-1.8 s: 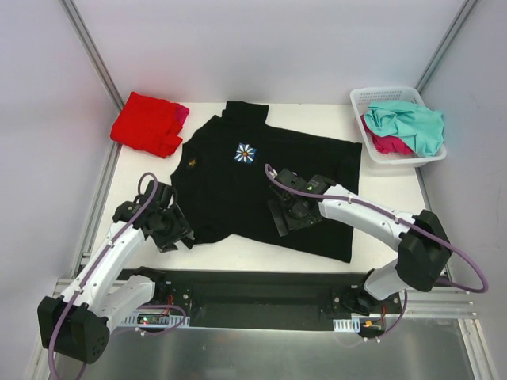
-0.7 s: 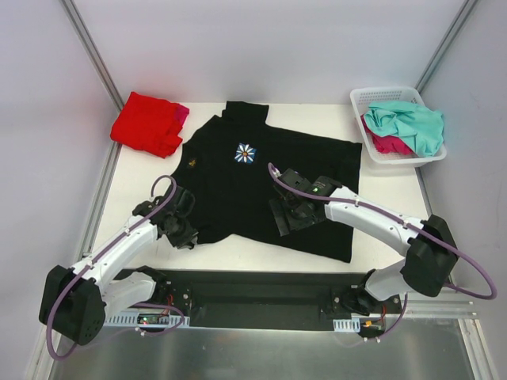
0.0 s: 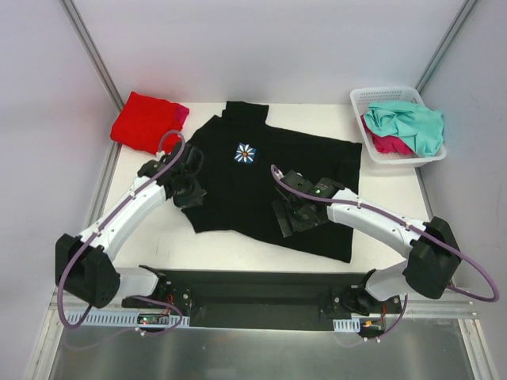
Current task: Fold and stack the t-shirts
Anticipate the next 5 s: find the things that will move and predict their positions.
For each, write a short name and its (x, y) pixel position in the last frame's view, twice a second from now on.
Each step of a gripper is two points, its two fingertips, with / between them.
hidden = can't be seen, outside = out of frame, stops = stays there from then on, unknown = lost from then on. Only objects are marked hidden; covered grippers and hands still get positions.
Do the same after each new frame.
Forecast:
robot's left gripper: (199, 203)/(200, 202) (201, 200)/(202, 200) (216, 185)/(217, 185) (214, 187)/(227, 183) (201, 191)/(212, 187) (203, 193)/(213, 190) (200, 192)/(210, 189) (198, 189)/(207, 187) (202, 191)/(203, 191) (195, 192)/(196, 191) (196, 225)/(197, 224)
robot's right gripper: (287, 233)/(309, 225) (291, 233)/(313, 225) (291, 233)/(313, 226) (293, 235)/(315, 227) (294, 238)/(316, 231) (296, 240)/(318, 232) (298, 241)/(320, 233) (298, 241)/(320, 233) (298, 241)/(320, 233) (296, 241)/(318, 233) (293, 241)/(314, 233)

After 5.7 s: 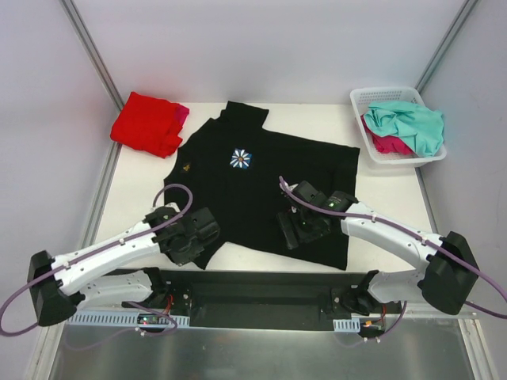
robot's left gripper: (189, 258)/(190, 257) (195, 259)/(200, 256) (200, 247)/(209, 244) (206, 232)/(214, 229) (213, 226)/(220, 223) (218, 225)/(225, 222) (224, 220)/(231, 217) (222, 217)/(229, 214) (204, 236)/(212, 234) (186, 267)/(193, 265) (182, 282)/(193, 279)
robot's right gripper: (289, 245)/(309, 237) (289, 248)/(309, 239) (288, 246)/(309, 238) (293, 240)/(316, 238) (288, 236)/(308, 241) (287, 237)/(306, 242) (293, 223)/(311, 230) (299, 221)/(318, 227) (293, 231)/(313, 231) (293, 234)/(314, 234) (293, 236)/(313, 236)

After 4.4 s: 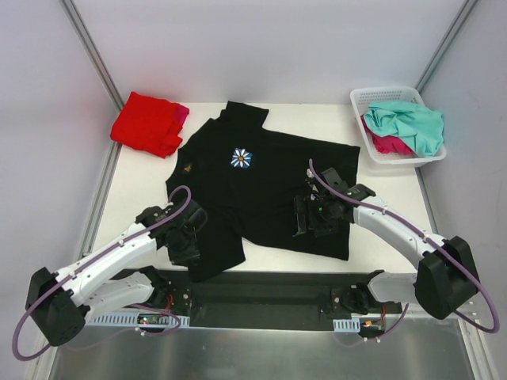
robot's left gripper: (187, 264)/(195, 262) (182, 281)/(193, 277) (185, 285)/(194, 282) (185, 282)/(194, 279) (192, 271)/(201, 268) (190, 273)/(199, 270) (185, 278)/(193, 275) stops

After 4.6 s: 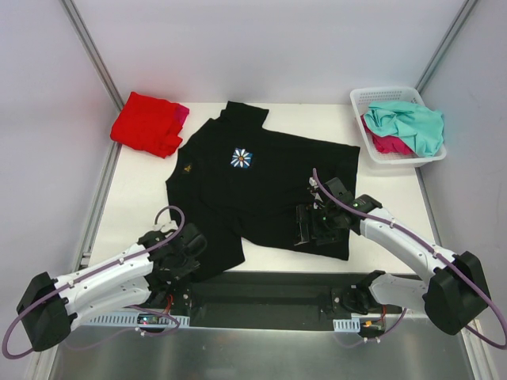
robot's left gripper: (188, 272)/(194, 269) (187, 276)/(193, 272) (191, 272)/(192, 271) (199, 257)/(200, 256) (209, 230)/(210, 230) (199, 213)/(200, 212) stops
robot's right gripper: (295, 243)/(316, 242) (295, 243)/(315, 242) (294, 243)/(315, 242) (294, 243)/(314, 242) (296, 245)/(316, 244) (296, 244)/(316, 244) (321, 235)/(342, 243) (328, 250)/(349, 259) (331, 256)/(352, 266) (329, 247)/(350, 256) (333, 246)/(350, 254)

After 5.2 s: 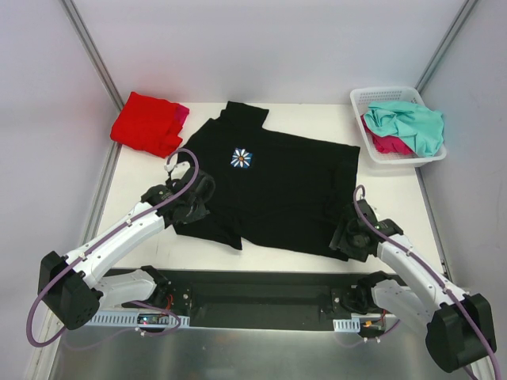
black t-shirt with daisy print: (260, 185) (260, 185) (260, 185) (260, 185) (260, 185) (262, 188) (265, 191) (265, 195) (265, 195) (266, 194) (268, 191)
robot's left gripper: (198, 213)/(199, 212) (197, 213)/(198, 212) (197, 213)/(198, 212) (196, 212)/(197, 212) (196, 212)/(197, 212) (177, 220)/(178, 219) (158, 217)/(160, 216) (161, 201)/(163, 201) (183, 184)/(184, 184) (188, 173)/(189, 172) (197, 152)/(198, 152)
robot's right gripper: (333, 248)/(349, 255) (333, 248)/(350, 256) (335, 251)/(349, 259) (340, 254)/(344, 256) (343, 250)/(343, 250) (351, 254)/(351, 254) (365, 258)/(365, 258) (369, 251)/(369, 251) (364, 236)/(364, 236) (366, 230)/(366, 230) (376, 219)/(376, 219)

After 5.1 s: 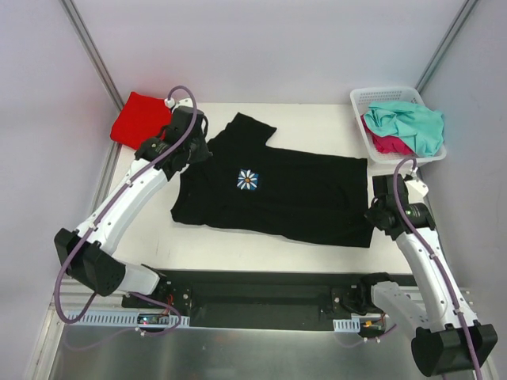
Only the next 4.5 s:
robot's left gripper: (202, 150)/(203, 150) (214, 147)/(215, 146) (221, 147)/(223, 146) (228, 146)/(230, 146) (232, 145)/(233, 145) (233, 142)/(234, 142) (227, 143)/(235, 142) (206, 139)/(233, 135) (206, 184)/(234, 179) (196, 204)/(224, 197)
robot's right gripper: (376, 218)/(376, 218) (374, 215)/(375, 215) (374, 214)/(374, 214) (373, 215)/(373, 215) (372, 221)/(372, 221) (370, 221)/(370, 221) (369, 210)/(371, 211) (365, 198)/(373, 203) (323, 190)/(336, 193) (310, 195)/(322, 198)

